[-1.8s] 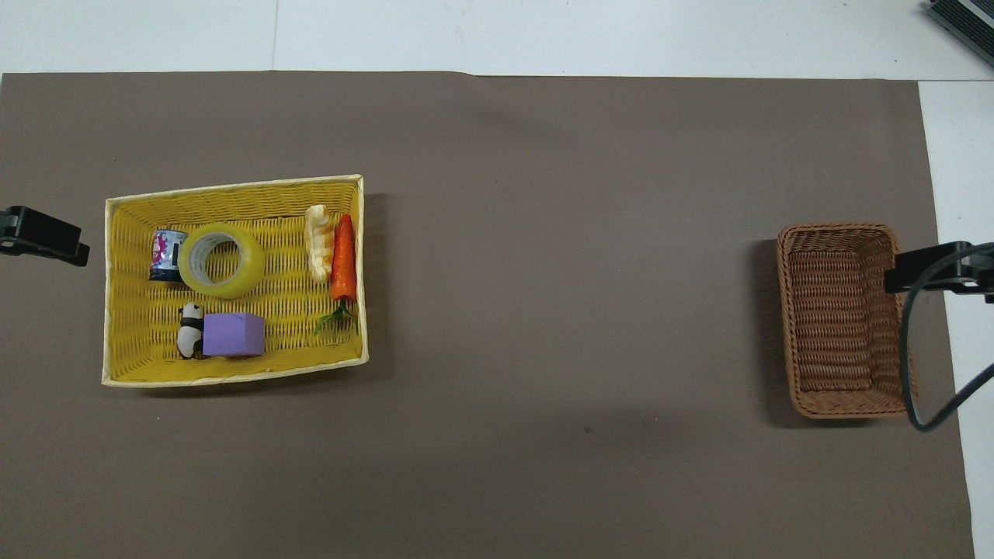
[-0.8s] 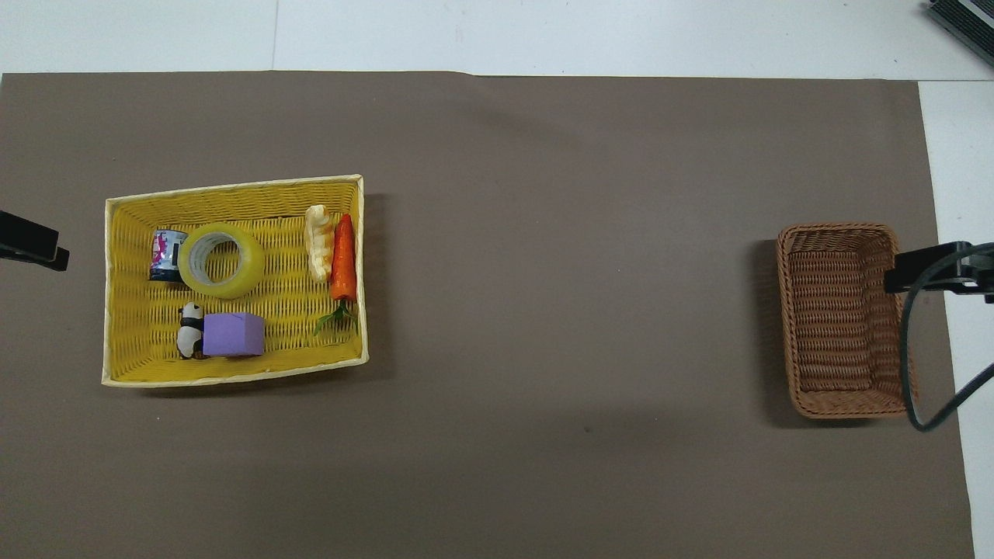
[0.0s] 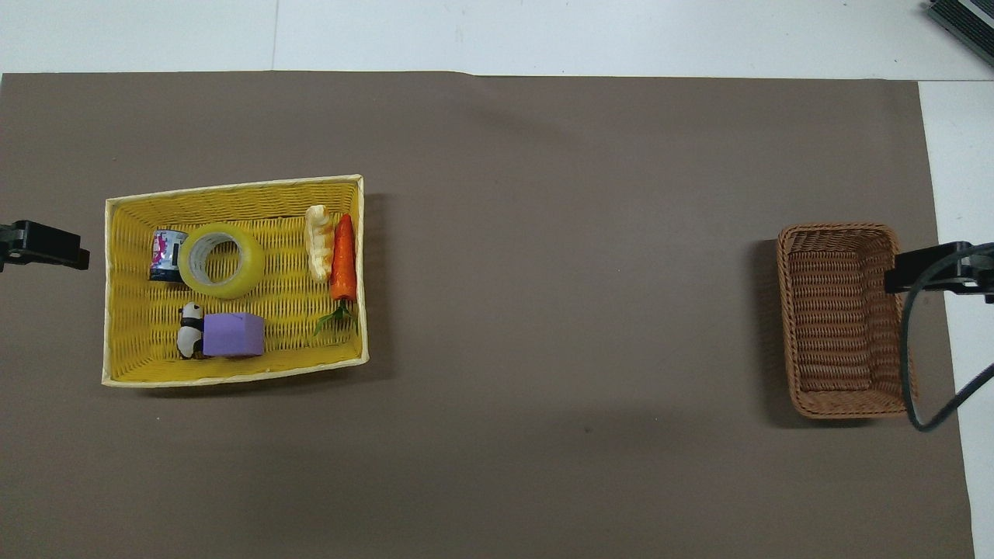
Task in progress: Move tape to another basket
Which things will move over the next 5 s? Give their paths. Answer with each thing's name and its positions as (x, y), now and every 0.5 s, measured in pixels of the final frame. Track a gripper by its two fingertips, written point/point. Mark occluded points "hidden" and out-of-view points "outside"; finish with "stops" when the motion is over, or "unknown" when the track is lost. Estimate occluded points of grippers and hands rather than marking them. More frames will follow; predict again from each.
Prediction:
yellow tape roll: (221, 259) (221, 259) (221, 259) (221, 259) (221, 259) (221, 259) (222, 259) (224, 263) (210, 247) (166, 217) (162, 217)
robot's left gripper: (77, 259)/outside (133, 263)/(64, 268) (188, 257)/(129, 271) (194, 263)/(144, 284) (201, 264)/(158, 282) (205, 269)/(164, 287) (224, 279)/(185, 295) (210, 282)/(198, 287) (196, 261)/(183, 266) (152, 232)/(137, 237) (126, 232)/(110, 237)
robot's right gripper: (986, 292)/(892, 282) (986, 292)/(892, 282) (986, 292)/(892, 282) (986, 292)/(892, 282) (986, 292)/(892, 282) (986, 292)/(892, 282) (987, 292)/(893, 282) (987, 292)/(893, 282) (986, 292)/(892, 282) (945, 289)/(857, 281) (864, 269)/(781, 270)

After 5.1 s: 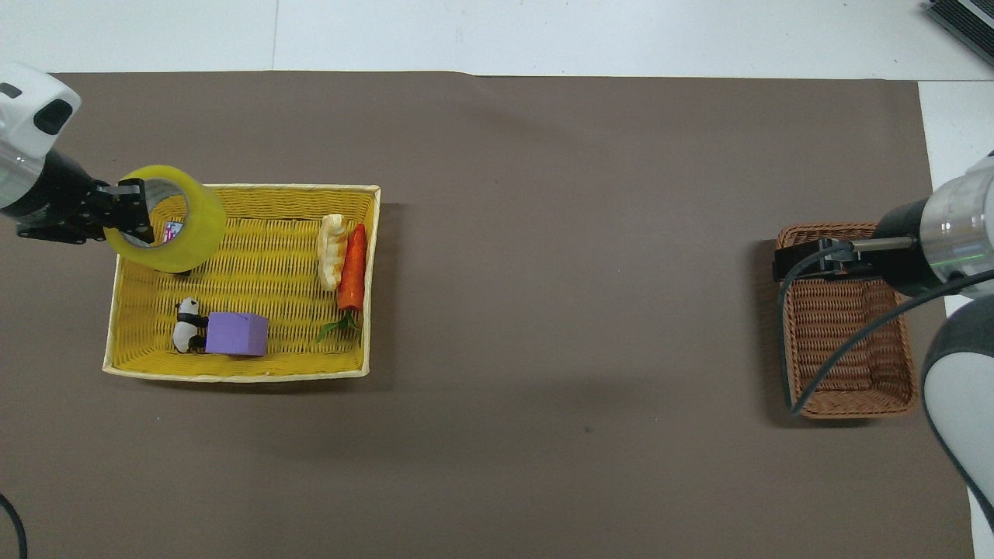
yellow tape roll: (165, 219) (274, 238) (381, 272) (456, 297) (494, 317) (503, 314) (514, 315) (540, 302) (668, 253) (797, 254) (838, 282)
robot's left gripper: (145, 234)/(128, 238) (250, 248)/(233, 250) (360, 283)/(343, 285) (429, 305)/(412, 307) (468, 325)/(451, 327) (479, 324)/(463, 328) (487, 314)/(448, 323) (477, 290)/(405, 313) (369, 241)/(299, 269) (272, 231)/(199, 249) (145, 251)/(67, 256)
robot's right gripper: (861, 270)/(779, 271) (760, 264)/(685, 258) (579, 282)/(510, 264) (557, 312)/(489, 291) (561, 323)/(498, 305) (551, 327)/(503, 313) (526, 324)/(525, 324) (537, 317)/(537, 317) (686, 256)/(686, 256) (820, 256)/(820, 256) (845, 287)/(845, 287)

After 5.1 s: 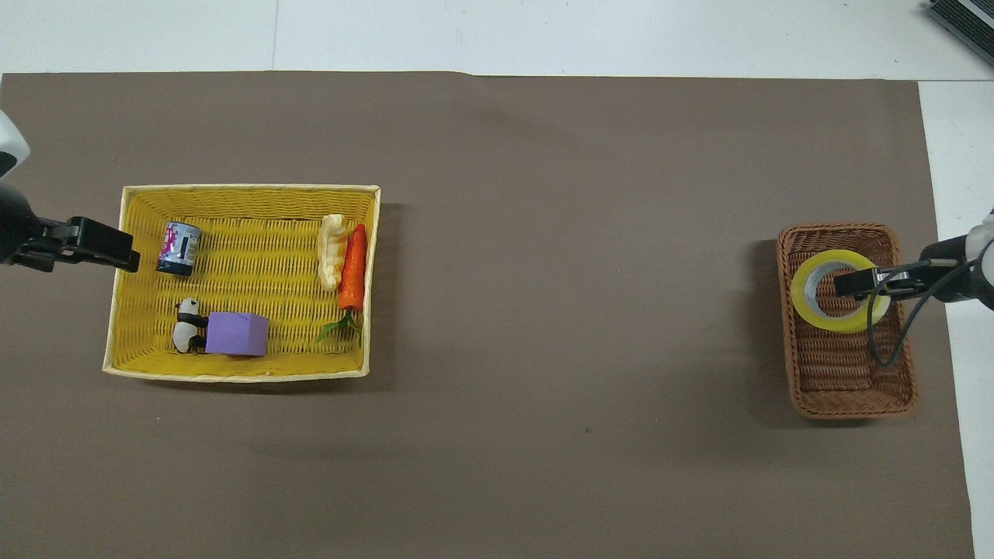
yellow tape roll: (840, 290) (850, 307) (845, 311) (848, 308) (859, 320) stops
robot's left gripper: (131, 260)/(50, 261) (101, 271)/(15, 270) stops
robot's right gripper: (845, 294)/(845, 294) (855, 308)/(855, 308) (851, 312)/(847, 312) (879, 289)/(838, 287) (891, 227)/(834, 221) (946, 229)/(873, 224) (953, 299)/(864, 285) (914, 330)/(821, 314) (983, 310)/(892, 282) outside/(910, 284) outside/(907, 292)

